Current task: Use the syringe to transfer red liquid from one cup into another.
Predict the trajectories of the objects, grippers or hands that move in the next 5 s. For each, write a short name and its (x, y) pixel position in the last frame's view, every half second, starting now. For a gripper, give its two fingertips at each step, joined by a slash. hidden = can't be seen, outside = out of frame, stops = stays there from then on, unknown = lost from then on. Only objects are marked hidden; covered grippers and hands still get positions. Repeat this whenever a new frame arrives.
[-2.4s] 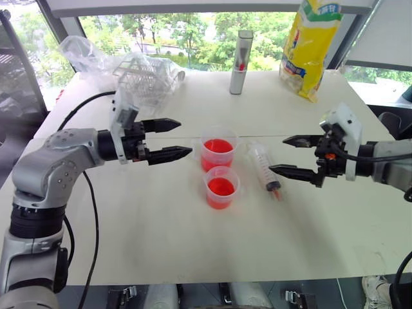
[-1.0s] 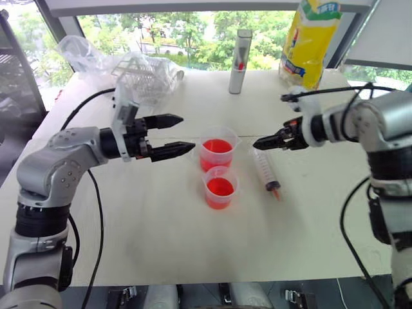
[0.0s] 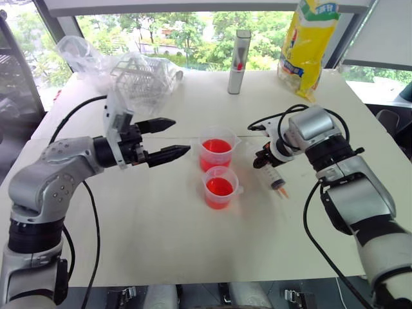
clear plastic syringe with orange tip: (267, 167) (253, 92) (231, 81) (216, 105) (215, 114) (214, 124) (216, 124) (218, 124) stops
left gripper: (176, 122)/(191, 147) (176, 105)/(190, 131) (175, 91)/(189, 117) (182, 84)/(195, 110) (195, 91)/(206, 118) (209, 98)/(218, 125) (213, 98)/(221, 117) (218, 98)/(224, 106) (221, 95)/(226, 99) (221, 93)/(226, 97) (220, 90)/(226, 97)
right gripper: (257, 156)/(254, 165) (251, 84)/(240, 87) (235, 73)/(218, 79) (223, 97)/(204, 107) (220, 106)/(204, 117) (218, 114)/(204, 127) (219, 114)/(205, 127) (221, 115)/(206, 125) stops

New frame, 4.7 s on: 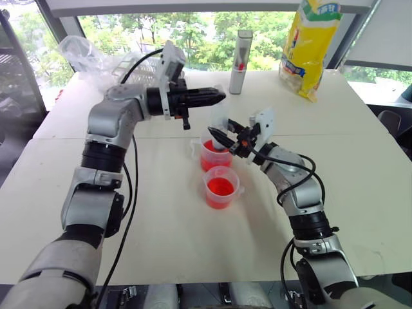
clear plastic syringe with orange tip: (219, 122) (220, 120) (221, 118) (212, 116) (221, 100) (220, 129) (220, 131) (221, 132) (222, 134) stops
left gripper: (221, 92)/(226, 96) (220, 88)/(227, 100) (218, 82)/(229, 109) (172, 77)/(187, 99) (187, 64)/(201, 87) (203, 66)/(212, 90) (203, 69)/(209, 94) (210, 72)/(214, 99) (222, 76)/(226, 103) (229, 83)/(232, 106) (231, 98)/(234, 102)
right gripper: (222, 118)/(208, 127) (223, 117)/(209, 127) (225, 117)/(210, 126) (216, 114)/(201, 124) (224, 105)/(205, 118) (223, 133)/(206, 146) (223, 135)/(206, 148) stops

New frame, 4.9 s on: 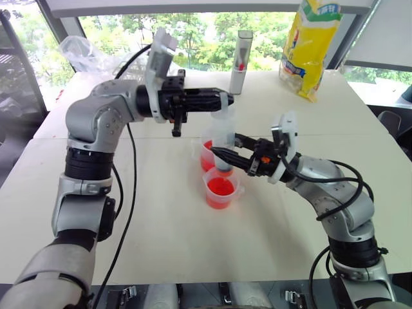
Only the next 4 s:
clear plastic syringe with orange tip: (223, 134) (221, 143) (220, 142) (219, 141) (226, 131) (238, 112) (261, 114) (268, 157) (266, 167)
left gripper: (231, 96)/(234, 100) (229, 106)/(231, 110) (226, 94)/(229, 110) (222, 83)/(227, 110) (208, 79)/(214, 108) (178, 82)/(188, 107) (179, 99)/(190, 125) (178, 116)/(189, 143) (178, 120)/(190, 147)
right gripper: (226, 136)/(210, 148) (223, 139)/(207, 152) (222, 138)/(206, 151) (221, 136)/(205, 150) (229, 126)/(211, 138) (241, 106)/(223, 117) (259, 107)/(246, 114) (260, 148)/(254, 155) (256, 159)/(250, 168)

